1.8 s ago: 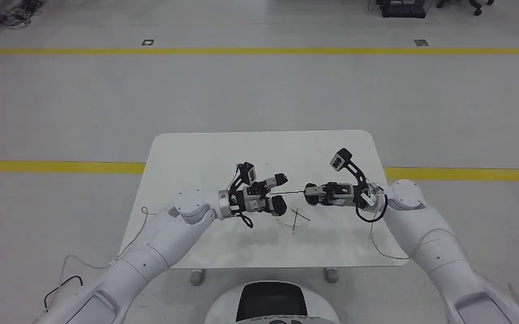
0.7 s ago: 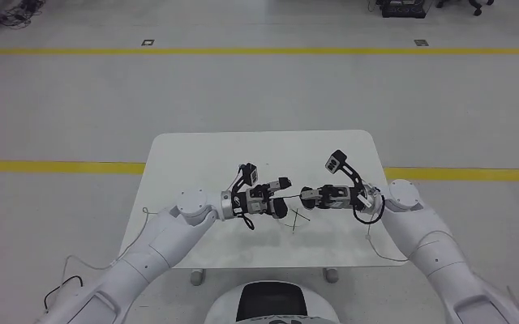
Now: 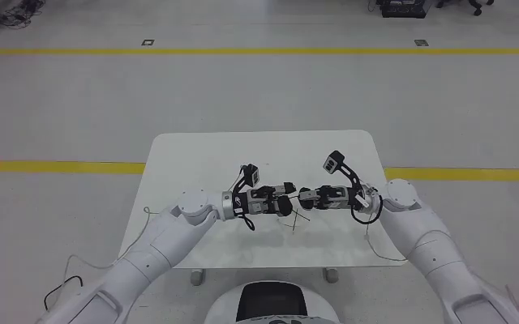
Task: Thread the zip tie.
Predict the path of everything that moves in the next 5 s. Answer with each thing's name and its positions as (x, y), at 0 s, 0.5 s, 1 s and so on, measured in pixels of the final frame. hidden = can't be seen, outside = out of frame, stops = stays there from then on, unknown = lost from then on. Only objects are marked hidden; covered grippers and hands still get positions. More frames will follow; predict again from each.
long black zip tie: (282, 198) (282, 198) (282, 199) (281, 200) (281, 201) (280, 201) (280, 201) (278, 201) (272, 197) (265, 193) (259, 190)
robot's left gripper: (286, 197) (288, 199) (287, 199) (287, 200) (287, 201) (287, 201) (288, 201) (288, 202) (283, 196) (276, 192) (267, 189)

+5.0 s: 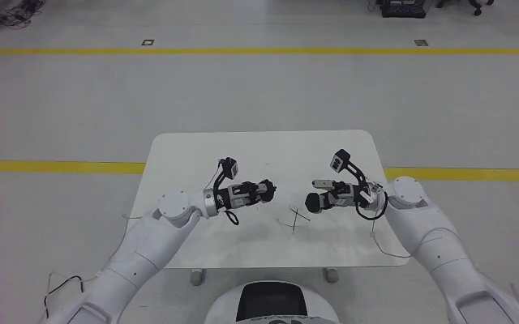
long black zip tie: (259, 190) (263, 193) (263, 193) (259, 194) (247, 199) (247, 199) (247, 199) (247, 199) (243, 198) (239, 197) (237, 197)
robot's left gripper: (267, 189) (271, 191) (271, 191) (269, 193) (254, 198) (254, 198) (254, 198) (254, 198) (254, 198) (251, 196) (243, 195)
robot's right gripper: (313, 194) (313, 194) (313, 194) (313, 194) (313, 194) (312, 194) (317, 194) (315, 195) (305, 195) (302, 194) (300, 197)

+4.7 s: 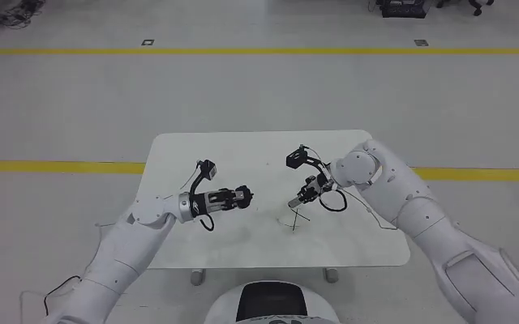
robot's right gripper: (302, 194) (299, 202) (296, 207) (296, 214) (296, 217) (296, 217) (294, 220) (294, 221) (292, 223) stops

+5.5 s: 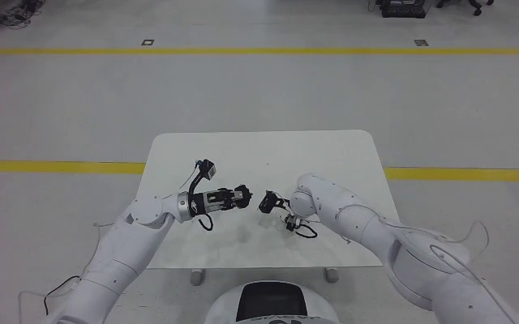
short black zip tie: (289, 223) (288, 222) (288, 222) (287, 222) (287, 222) (288, 221) (287, 214) (291, 211) (288, 208) (285, 209) (285, 215)
robot's right gripper: (291, 225) (292, 222) (290, 222) (289, 221) (289, 222) (290, 220) (291, 214) (298, 213) (291, 209) (291, 220) (289, 224)

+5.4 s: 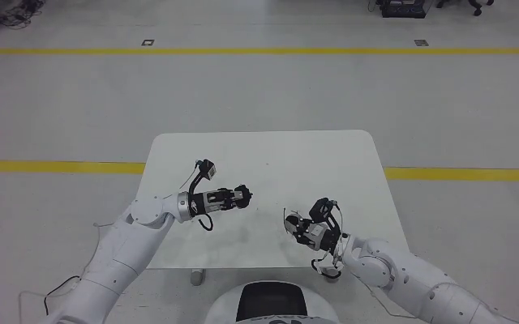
long black zip tie: (236, 197) (236, 197) (236, 197) (236, 197) (237, 199) (240, 206) (245, 214) stops
short black zip tie: (285, 220) (285, 210) (284, 201) (283, 193) (284, 192) (284, 195) (281, 199) (277, 199) (275, 198) stops
robot's left gripper: (243, 195) (243, 195) (243, 195) (243, 195) (243, 195) (245, 204) (252, 213) (253, 213) (253, 209) stops
robot's right gripper: (289, 224) (288, 214) (287, 198) (287, 198) (287, 198) (290, 202) (286, 204) (281, 206) (280, 204) (278, 203) (275, 203)

